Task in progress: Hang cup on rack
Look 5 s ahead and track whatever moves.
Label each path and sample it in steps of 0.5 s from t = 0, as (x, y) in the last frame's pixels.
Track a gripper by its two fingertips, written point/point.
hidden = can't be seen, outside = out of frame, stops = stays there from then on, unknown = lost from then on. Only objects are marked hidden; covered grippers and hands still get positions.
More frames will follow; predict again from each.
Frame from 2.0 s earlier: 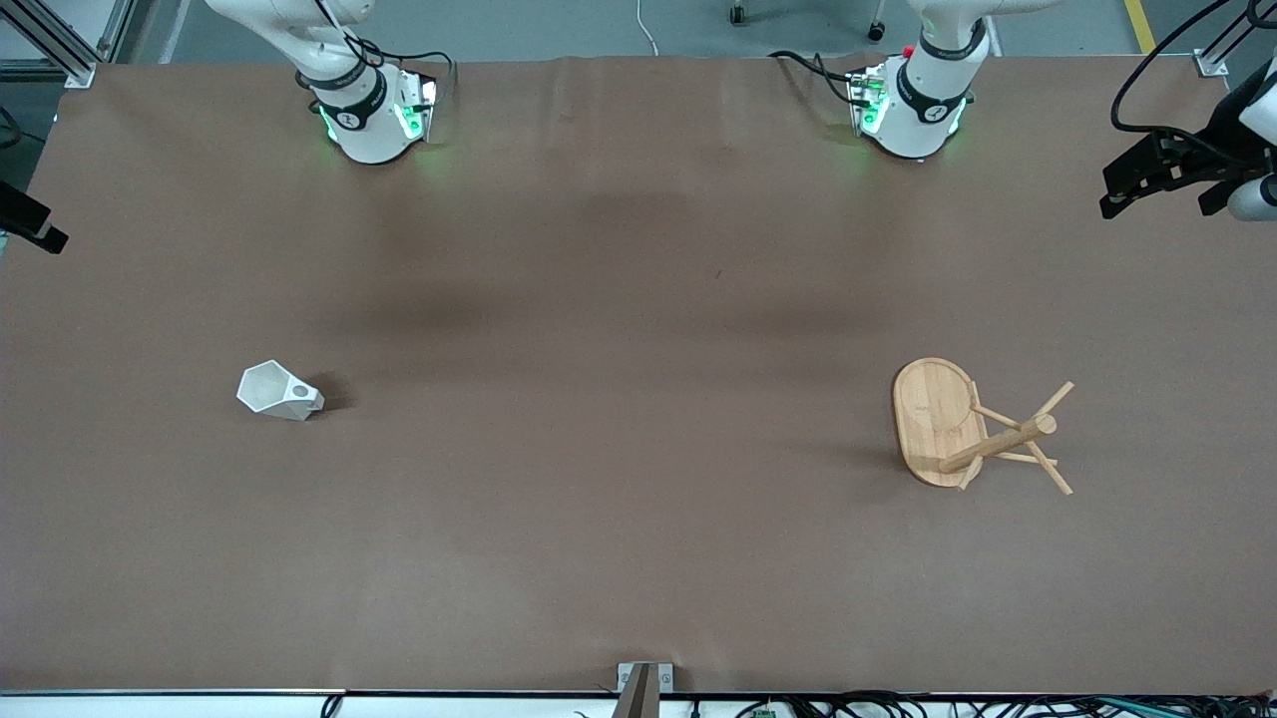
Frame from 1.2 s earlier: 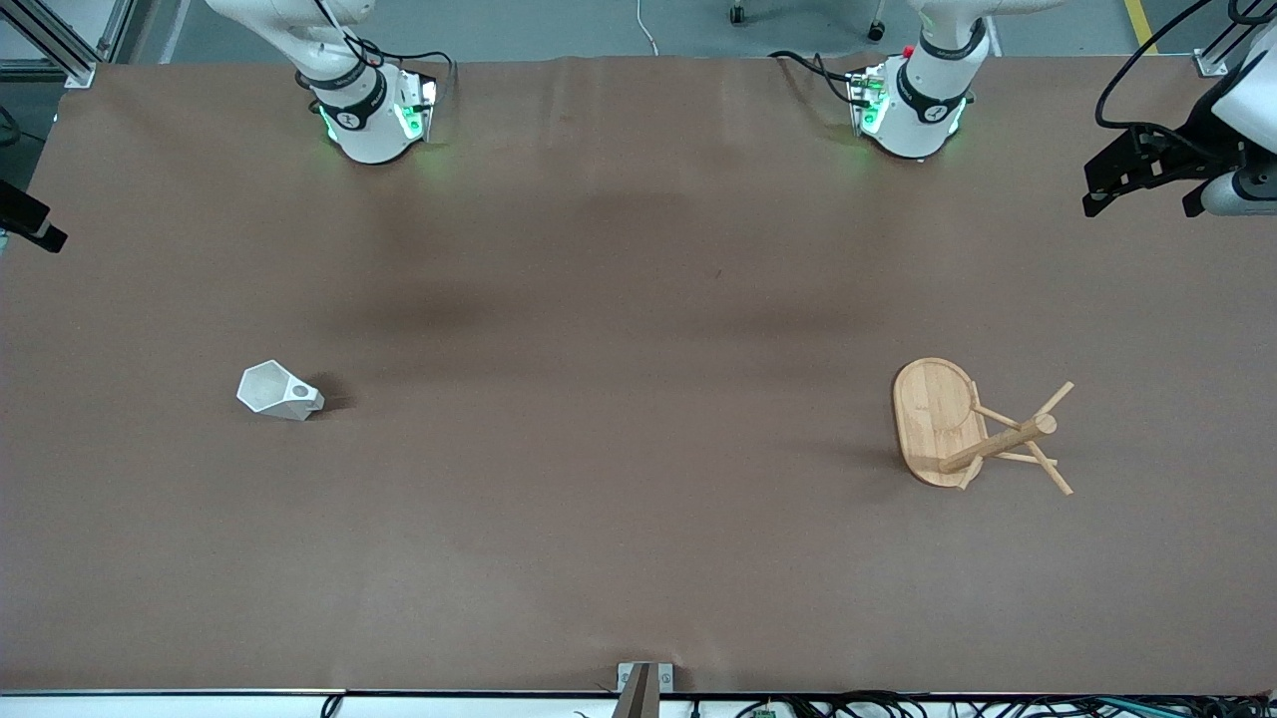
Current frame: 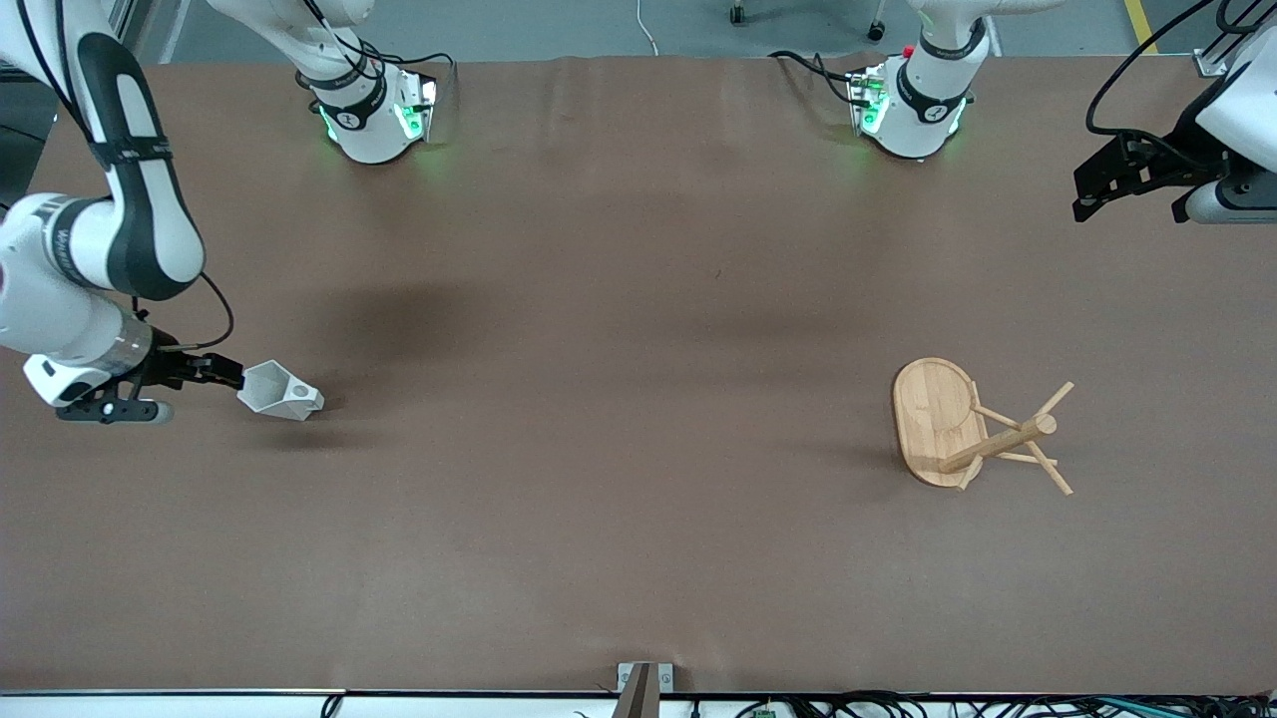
white faceted cup: (279, 391) (279, 391) (279, 391) (281, 388) (279, 375) (374, 342) (494, 288) (561, 251) (590, 228) stops
robot's left gripper: (1080, 215)/(1172, 215) (1079, 215)/(1171, 215) (1076, 220)/(1167, 220) (1076, 221)/(1168, 221) (1059, 218)/(1152, 221) (945, 194)/(1032, 214) (767, 138)/(845, 182) (679, 152)/(744, 207) (630, 178)/(681, 242) (602, 168)/(647, 232) (588, 178)/(629, 241)
robot's right gripper: (180, 382)/(237, 383) (212, 392)/(264, 391) (235, 393)/(268, 392) (256, 395)/(258, 395) (240, 380)/(242, 380) (354, 352)/(356, 352) (495, 299)/(496, 298) (555, 261)/(556, 260) (585, 236)/(586, 235) stops

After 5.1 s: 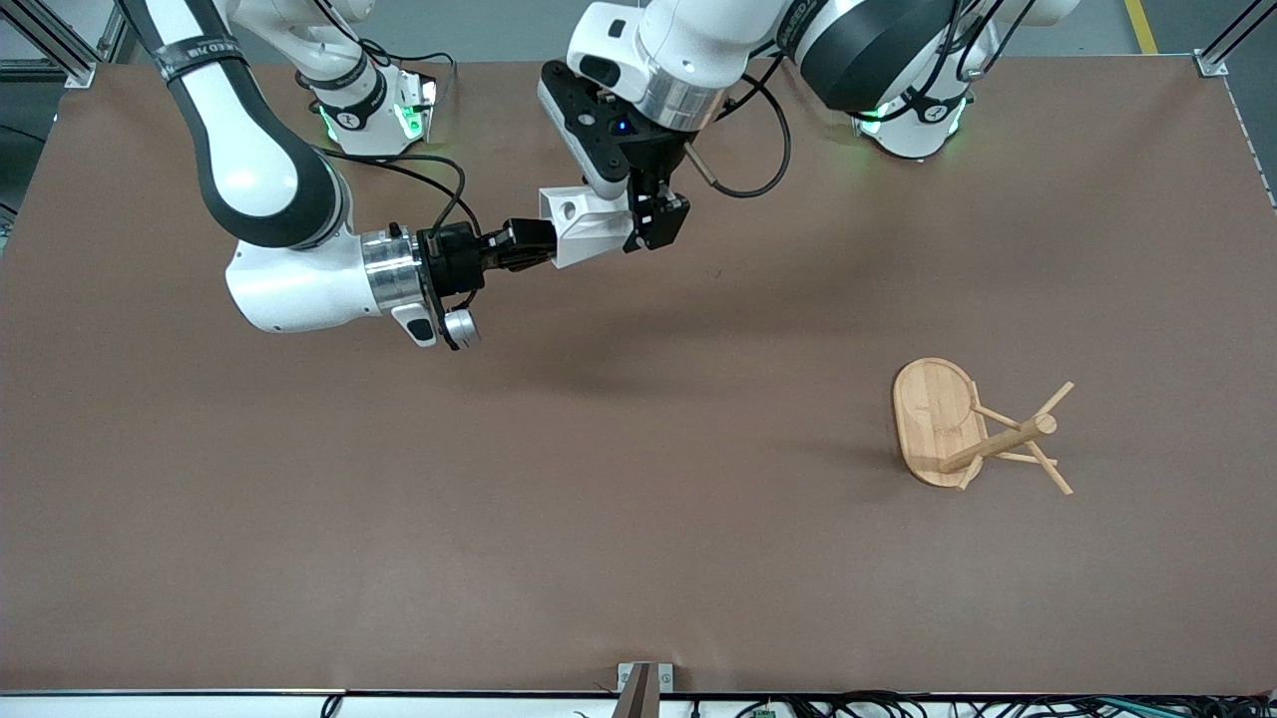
white faceted cup: (593, 225) (594, 228) (595, 231) (605, 253) (626, 286) (693, 328) (777, 343) (833, 353) (873, 361) (903, 370) (916, 385)
robot's left gripper: (590, 183)/(628, 247) (596, 201)/(624, 254) (598, 204)/(625, 255) (613, 222)/(639, 272) (637, 250)/(666, 299) (703, 306)/(749, 344) (758, 304)/(817, 321) (827, 316)/(888, 323) (842, 317)/(898, 323) (881, 342)/(934, 353) (903, 362)/(955, 375)
robot's right gripper: (590, 232)/(591, 231) (589, 237)/(590, 236) (590, 237)/(591, 234) (548, 263)/(559, 245) (425, 310)/(458, 302) (170, 338)/(237, 347) outside/(70, 273) outside/(70, 241) outside/(60, 252) stops

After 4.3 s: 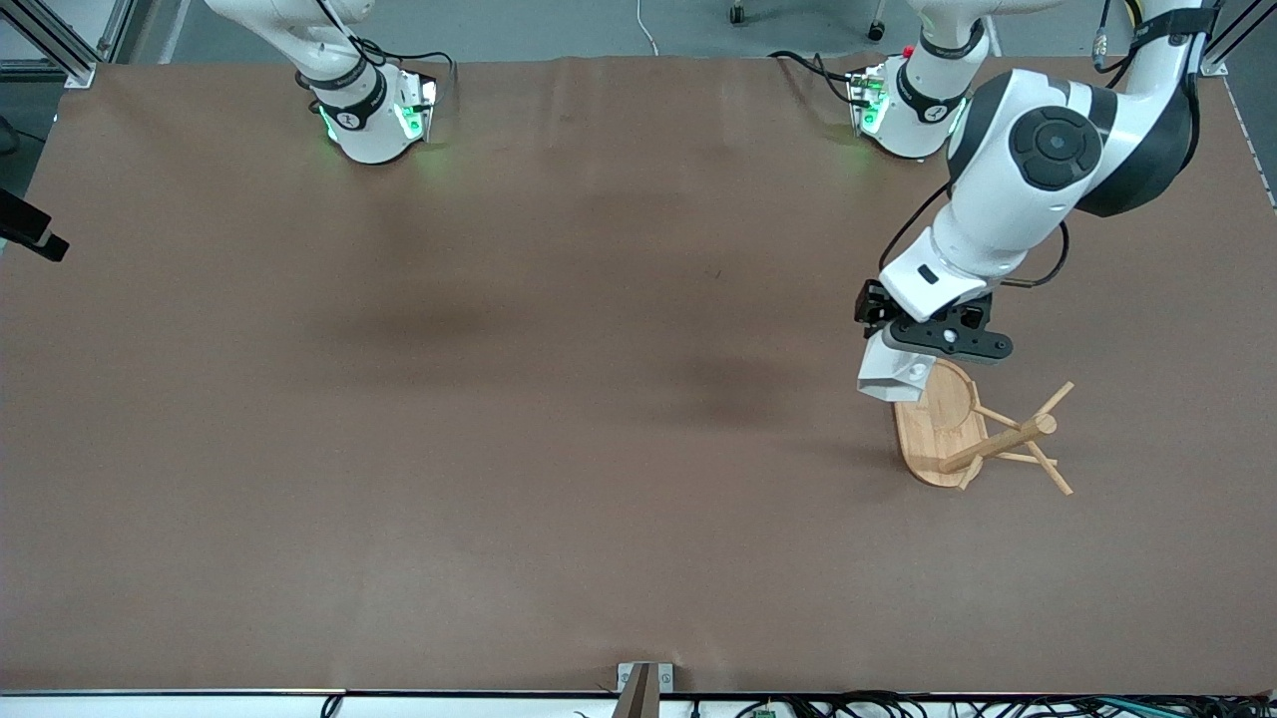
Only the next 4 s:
white faceted cup: (898, 365) (911, 380) (924, 394) (937, 407) (951, 410) (962, 416) (975, 430) stops
robot's left gripper: (870, 333)/(924, 342) (891, 352)/(944, 364) (906, 373)/(958, 386) (913, 378)/(964, 390) (926, 381)/(978, 392) (934, 383)/(986, 394) (940, 375)/(1007, 386) (1013, 316)/(1091, 317) (1066, 262)/(1155, 260)

